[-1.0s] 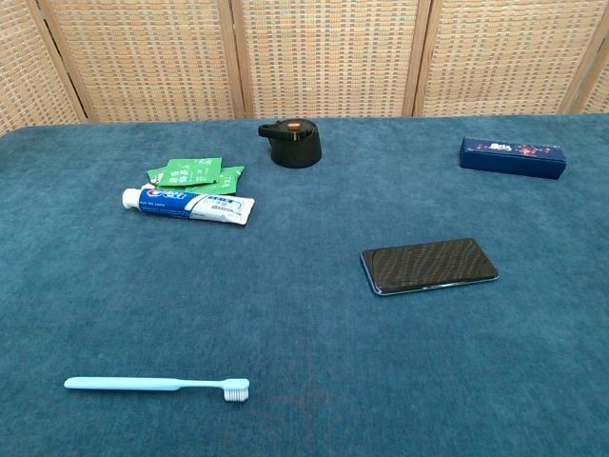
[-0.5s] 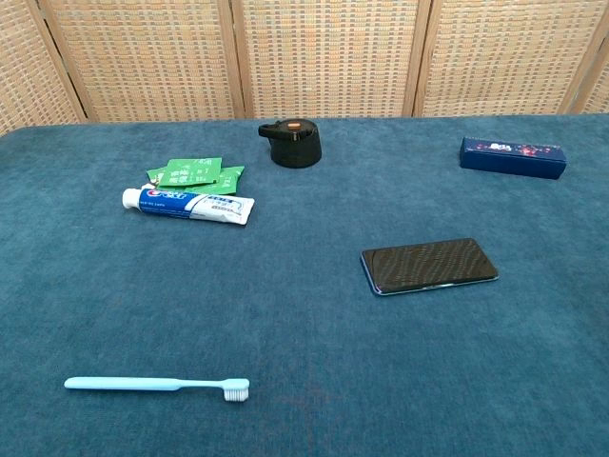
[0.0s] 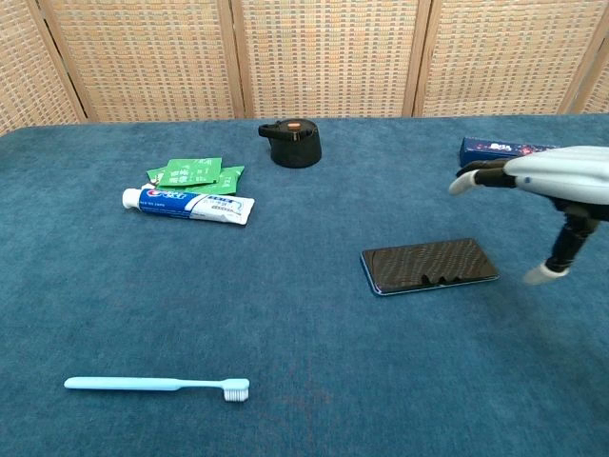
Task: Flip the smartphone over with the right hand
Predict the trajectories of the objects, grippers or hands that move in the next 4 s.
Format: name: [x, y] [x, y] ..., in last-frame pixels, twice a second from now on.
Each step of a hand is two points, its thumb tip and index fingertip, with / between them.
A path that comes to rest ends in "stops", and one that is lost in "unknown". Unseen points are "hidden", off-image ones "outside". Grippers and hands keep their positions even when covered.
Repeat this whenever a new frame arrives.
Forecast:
light blue smartphone: [429, 267] [429, 267] [428, 269] [420, 272] [393, 263] [359, 241] [433, 230] [489, 250] [489, 250]
right robot hand: [527, 279]/[453, 189] [440, 296]/[379, 223] [420, 308]/[369, 248] [400, 305]/[358, 254] [375, 289]/[338, 233] [357, 242]/[330, 178] [479, 210]/[466, 154] [583, 222]/[574, 164] outside

